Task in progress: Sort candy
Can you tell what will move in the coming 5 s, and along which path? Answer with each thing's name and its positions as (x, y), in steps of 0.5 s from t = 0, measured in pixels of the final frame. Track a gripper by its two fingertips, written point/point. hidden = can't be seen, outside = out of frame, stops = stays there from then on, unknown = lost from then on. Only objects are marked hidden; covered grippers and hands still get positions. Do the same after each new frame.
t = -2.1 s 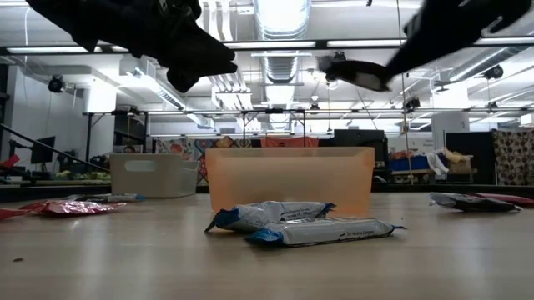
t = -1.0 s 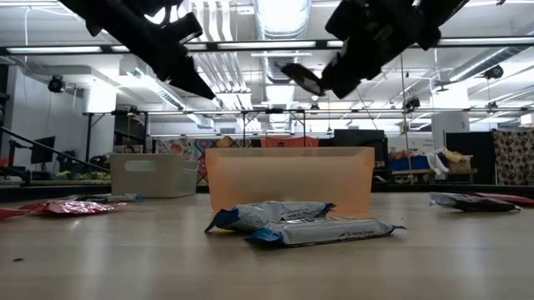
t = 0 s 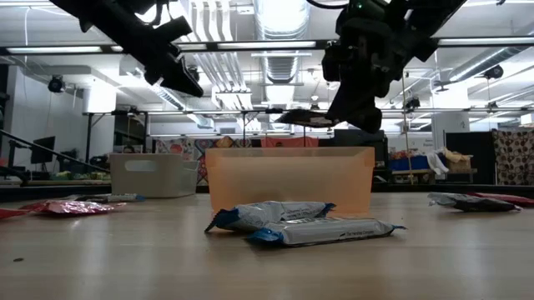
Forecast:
white and blue candy bar: (117, 197) (117, 197) (117, 197) (117, 197) (117, 197) (117, 197) (117, 197) (117, 197) (129, 179) (167, 128) (176, 133)
robot's left gripper: (200, 90)/(200, 93) (204, 78)/(206, 80) (153, 83)/(155, 80) (139, 127)/(136, 125) (129, 171)/(130, 172) (118, 190)/(117, 201) (121, 195)/(122, 203) (122, 199)/(123, 202) (137, 185)/(137, 185) (191, 100)/(191, 100) (173, 135)/(173, 135)
robot's right gripper: (328, 118)/(329, 120) (328, 100)/(330, 114) (308, 85)/(311, 92) (318, 102)/(321, 106) (316, 107)/(318, 111) (316, 108)/(318, 112) (317, 109)/(319, 113) (320, 109)/(321, 112) (321, 110)/(323, 113) (319, 100)/(319, 102) (323, 107)/(325, 108)

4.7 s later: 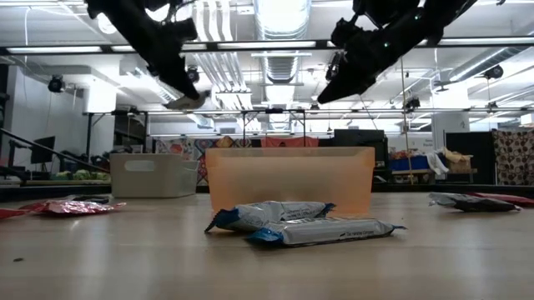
white and blue candy bar: (187, 103) (169, 153) hidden hidden hidden hidden hidden hidden hidden hidden hidden
dark brown candy bar: (473, 203) (473, 203) (473, 203) (473, 203) (473, 203) (473, 203) (473, 203) (473, 203) (473, 203) (471, 203) (429, 149)
robot's left gripper: (195, 99)/(195, 99) (173, 150)/(174, 150) (167, 154)/(171, 154) (176, 122)/(182, 122) (192, 64)/(193, 59) (196, 54)/(195, 48) (199, 72)/(196, 65) (203, 57)/(199, 49) (205, 50)/(200, 43) stops
robot's right gripper: (320, 100)/(321, 101) (323, 106)/(325, 107) (322, 100)/(324, 102) (341, 100)/(344, 104) (412, 102)/(418, 107) (485, 97)/(477, 102) (423, 87)/(417, 91) (420, 83)/(414, 90) (477, 176)/(462, 171) (482, 216)/(466, 209) (456, 189)/(455, 189)

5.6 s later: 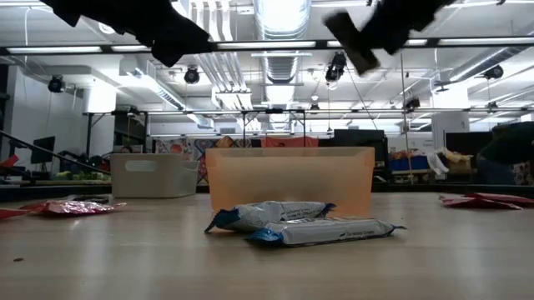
dark brown candy bar: (351, 43) (310, 60) (301, 113) (298, 177) hidden hidden hidden hidden hidden hidden hidden
dark brown candy bar: (86, 200) (86, 200) (86, 200) (86, 200) (86, 200) (86, 200) (87, 199) (90, 197) (94, 175) (183, 70) (245, 82)
robot's left gripper: (210, 46)/(207, 39) (188, 70)/(185, 61) (153, 90)/(151, 81) (118, 114)/(118, 104) (98, 135)/(104, 126) (80, 171)/(91, 169) (89, 200)/(100, 204) (94, 206)/(101, 209) (100, 187)/(101, 187) (197, 67)/(196, 66) (265, 75)/(265, 74)
robot's right gripper: (345, 46)/(345, 47) (305, 68)/(305, 68) (298, 112)/(298, 112) (303, 118)/(302, 123) (310, 106)/(309, 112) (321, 104)/(319, 111) (326, 107)/(323, 114) (325, 107)/(322, 114) (324, 98)/(320, 103) (318, 91)/(315, 96) (323, 70)/(321, 79)

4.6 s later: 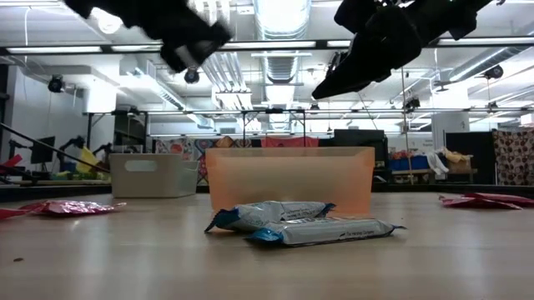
dark brown candy bar: (204, 45) (255, 91) (264, 114) hidden hidden hidden hidden hidden hidden hidden hidden
white and blue Hershey's bar: (324, 232) (324, 232) (324, 232) (324, 232) (324, 232) (324, 232) (323, 231) (320, 229) (316, 227) (311, 228) (304, 228)
robot's left gripper: (222, 39)/(222, 38) (267, 89)/(267, 88) (274, 113)/(274, 111) (272, 107)/(273, 99) (255, 34)/(248, 16) outside (234, 3)/outside (233, 6)/outside (233, 6)/outside (226, 10)/outside outside
robot's right gripper: (318, 91)/(314, 95) (329, 66)/(328, 77) (378, 84)/(378, 97) (423, 72)/(414, 88) (440, 86)/(421, 102) (405, 162)/(383, 164) (355, 207)/(344, 195) (351, 245)/(340, 228) (347, 231)/(347, 231) (338, 195)/(338, 195) (368, 177)/(368, 177)

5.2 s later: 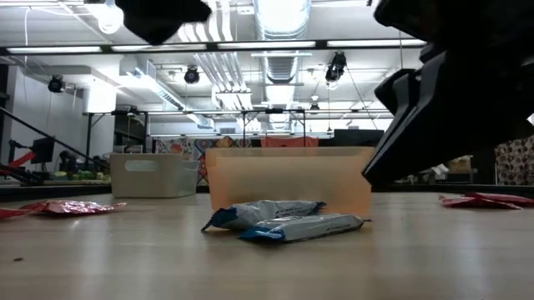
white and blue Hershey's bar: (304, 227) (303, 227) (303, 226) (301, 224) (294, 224) (289, 219) (283, 201) (278, 180) (273, 135) (265, 127) (261, 116)
white and blue Hershey's bar: (264, 215) (264, 215) (263, 215) (261, 215) (256, 214) (251, 214) (248, 215) stops
robot's left gripper: (205, 14)/outside (236, 153)/(233, 153) (265, 237)/(265, 237) (257, 255)/(257, 255) (256, 258)/(256, 258) (265, 246)/(265, 246) (254, 190)/(254, 190) (250, 101)/(250, 101) (240, 120)/(238, 116) (263, 123)/(254, 102) (277, 165)/(276, 162)
robot's right gripper: (372, 173)/(372, 173) (380, 169)/(380, 169) (365, 188)/(363, 191) (322, 224)/(330, 225) (307, 213)/(316, 216) (310, 207)/(310, 207) (310, 153)/(310, 153) (311, 126)/(311, 126) (301, 79)/(301, 79) (290, 76)/(290, 76) (283, 63)/(283, 63)

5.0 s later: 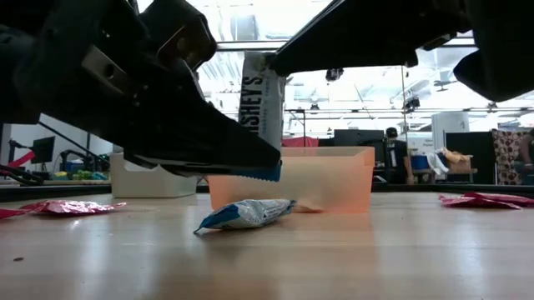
white and blue Hershey's bar: (261, 116) (265, 77) (239, 58) (203, 99) (167, 140) (145, 164) hidden hidden hidden hidden hidden
robot's left gripper: (277, 165)/(276, 162) (279, 118)/(279, 118) (239, 90)/(239, 90) (206, 102)/(206, 102) (155, 153)/(155, 153) (145, 157)/(151, 158) (187, 99)/(191, 96) (204, 59)/(203, 52) (208, 80)/(208, 75) (209, 88)/(209, 84) (210, 87)/(210, 83)
robot's right gripper: (283, 63)/(283, 63) (275, 37)/(279, 35) (265, 2)/(270, 8) (295, 34)/(303, 38) (308, 82)/(316, 80) (313, 94)/(322, 92) (361, 119)/(368, 120) (472, 168)/(477, 166) (505, 189)/(509, 184) (507, 201)/(509, 199) (495, 194)/(495, 194)

